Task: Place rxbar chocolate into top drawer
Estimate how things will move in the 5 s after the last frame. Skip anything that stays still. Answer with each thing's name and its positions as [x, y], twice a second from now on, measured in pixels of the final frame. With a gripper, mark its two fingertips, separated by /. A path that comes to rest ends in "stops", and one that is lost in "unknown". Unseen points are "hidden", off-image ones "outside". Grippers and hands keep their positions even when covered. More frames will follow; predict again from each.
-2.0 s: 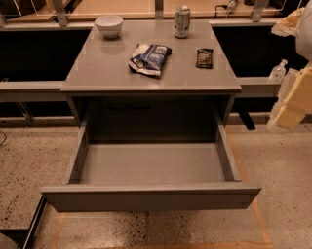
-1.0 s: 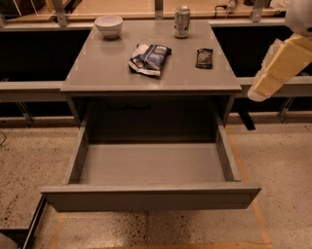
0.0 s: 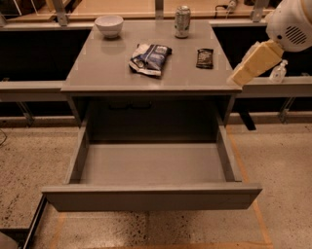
robot gripper: [232, 82]/[235, 71] [220, 79]/[224, 69] [213, 79]/[217, 69] [205, 79]/[210, 69] [201, 79]/[206, 69] [197, 75]/[203, 66] [193, 71]/[198, 62] [188, 70]/[195, 60] [185, 69]/[193, 59] [185, 67]/[194, 58] [189, 65]/[198, 55]

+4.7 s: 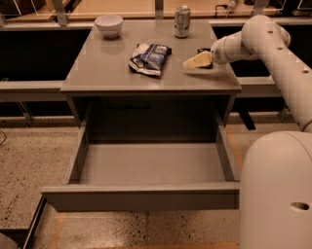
dark chocolate rxbar: [205, 58] [204, 58] [203, 57] [203, 57] [206, 61] [206, 73] [203, 89] [197, 105] [191, 110] [191, 134] [191, 150]
robot gripper: [185, 66]/[194, 57] [190, 64]/[199, 55] [195, 61]/[200, 54] [199, 61]/[203, 55] [204, 66]/[208, 60] [207, 79]/[211, 70] [207, 97]/[212, 85] [203, 112]/[206, 99] [198, 117]/[200, 104] [198, 139]/[199, 126] [196, 154]/[197, 140]

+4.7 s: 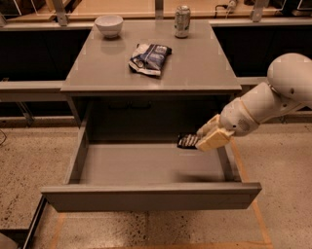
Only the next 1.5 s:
dark chocolate rxbar: [191, 142] [191, 154] [192, 167] [193, 176]
robot gripper: [197, 146]/[198, 134] [196, 158]/[197, 144] [194, 169]/[195, 153] [193, 177]/[195, 160]

